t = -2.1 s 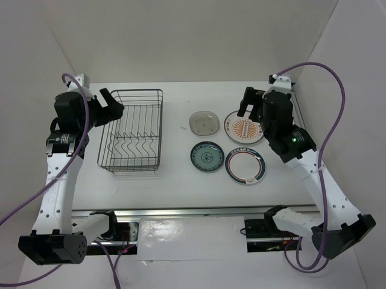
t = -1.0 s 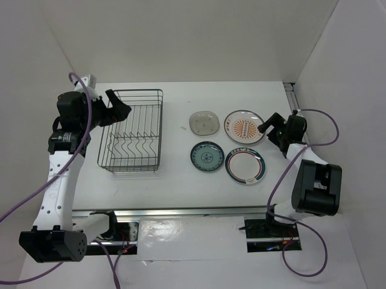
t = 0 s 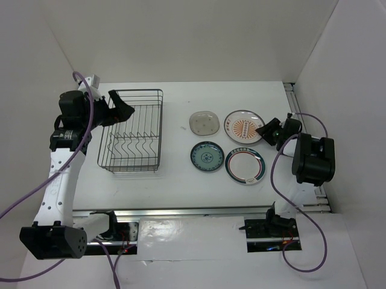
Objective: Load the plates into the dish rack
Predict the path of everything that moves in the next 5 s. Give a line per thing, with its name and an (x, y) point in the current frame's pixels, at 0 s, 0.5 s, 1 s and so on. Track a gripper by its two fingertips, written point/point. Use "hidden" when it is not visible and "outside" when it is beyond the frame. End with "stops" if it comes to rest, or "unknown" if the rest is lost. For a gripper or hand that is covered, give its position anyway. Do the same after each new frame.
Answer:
white plate with orange sunburst: (244, 126) (245, 126) (228, 113) (203, 101) (169, 121) (158, 119) (127, 108) (101, 120) (104, 124) (108, 128) (111, 136)
robot's left gripper: (115, 112)/(133, 108) (115, 112)/(133, 108) (118, 112)/(135, 109) (136, 115)/(148, 113) (137, 114)/(148, 112) (144, 115)/(144, 115) (112, 109)/(112, 109) (84, 120)/(85, 120) (89, 121)/(90, 121) (94, 125)/(95, 124) (84, 126)/(101, 123)
robot's right gripper: (257, 130)/(262, 135) (261, 134)/(261, 134) (269, 126)/(269, 126) (218, 102)/(218, 102) (189, 112)/(189, 112) (180, 110)/(180, 110) (175, 116)/(183, 113) (184, 121)/(193, 119) (193, 121)/(202, 120) (196, 119)/(204, 117) (199, 119)/(209, 118)

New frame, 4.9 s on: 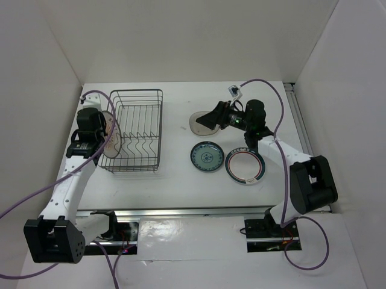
translucent grey glass plate: (204, 123) (204, 123) (204, 123) (204, 123) (192, 120) (171, 115) (166, 113) (159, 114) (142, 120) (133, 121) (134, 127)
robot's left gripper: (89, 125)/(97, 124) (88, 120)/(110, 115) (108, 117)/(129, 115) (113, 117)/(133, 117) (117, 119)/(135, 117) (133, 122)/(147, 120) (133, 118)/(148, 119) (135, 118)/(149, 119) (141, 118)/(143, 118) (116, 116)/(119, 115) (130, 124)/(133, 124)
robot's right gripper: (197, 119)/(206, 117) (211, 114)/(225, 115) (214, 119)/(227, 121) (214, 124)/(219, 125) (220, 127)/(220, 127) (191, 105)/(191, 105) (179, 111)/(179, 111) (178, 110)/(178, 110) (160, 119)/(169, 116) (167, 123)/(181, 118) (183, 119)/(196, 116)

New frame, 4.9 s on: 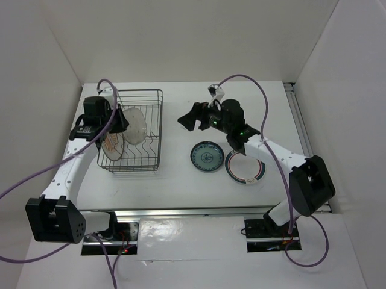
translucent grey glass plate: (134, 126) (136, 129) (137, 131) (141, 132) (149, 141) stops
robot's left gripper: (125, 123)/(128, 123) (128, 126)/(131, 126) (128, 127)/(131, 127) (130, 127)/(135, 127) (122, 122)/(142, 121) (125, 115)/(142, 114) (125, 117)/(142, 115) (126, 117)/(143, 115) stops
robot's right gripper: (179, 119)/(193, 116) (187, 118)/(200, 115) (192, 117)/(205, 115) (194, 118)/(206, 116) (201, 123)/(216, 122) (235, 156)/(251, 167) (250, 173)/(261, 190) (252, 176)/(260, 189) (254, 176)/(260, 188) (255, 179)/(256, 181) (256, 175)/(256, 175)

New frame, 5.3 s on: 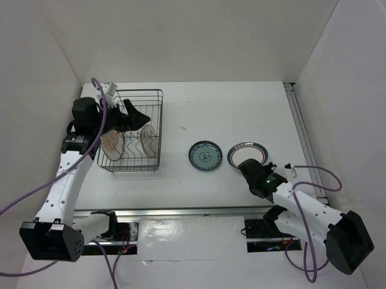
white plate with green and red rim: (247, 156) (230, 139) (196, 132) (177, 134) (160, 129) (125, 117) (114, 121) (117, 128) (118, 133) (118, 137) (119, 140)
robot's left gripper: (134, 118)/(149, 118) (154, 123)/(163, 125) (153, 123)/(163, 124) (147, 124)/(160, 125) (155, 125)/(155, 125) (103, 111)/(103, 111) (99, 116)/(99, 116) (102, 119)/(102, 119) (104, 122)/(104, 122) (104, 125)/(111, 125) (102, 123)/(125, 122)
robot's right gripper: (259, 168)/(259, 168) (251, 146)/(251, 146) (215, 137)/(215, 137) (197, 130)/(197, 130) (188, 131)/(195, 130) (188, 132)/(199, 129) (191, 133)/(202, 130) (202, 128)/(212, 126) (204, 128)/(213, 126) (205, 127)/(214, 126) (213, 132)/(227, 138)

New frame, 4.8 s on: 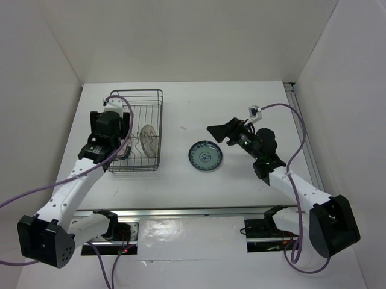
small blue patterned plate: (205, 155) (205, 155) (201, 155) (196, 149) (187, 131) (170, 137) (125, 114) (122, 119) (127, 127) (133, 139) (134, 141)
robot's left gripper: (99, 125)/(120, 125) (122, 118)/(144, 120) (132, 121)/(152, 125) (142, 123)/(160, 127) (154, 127)/(169, 131) (164, 129)/(164, 129) (113, 111)/(114, 111) (107, 114)/(107, 114) (113, 119)/(114, 119) (112, 124)/(127, 125) (89, 118)/(114, 115)
robot's right gripper: (208, 127)/(220, 127) (216, 150)/(230, 157) (214, 156)/(218, 158) (213, 152)/(213, 152) (202, 131)/(202, 131) (188, 137)/(194, 136) (187, 140)/(198, 136) (191, 144)/(201, 140) (203, 137)/(212, 134) (206, 135)/(214, 132) (220, 115)/(236, 116)

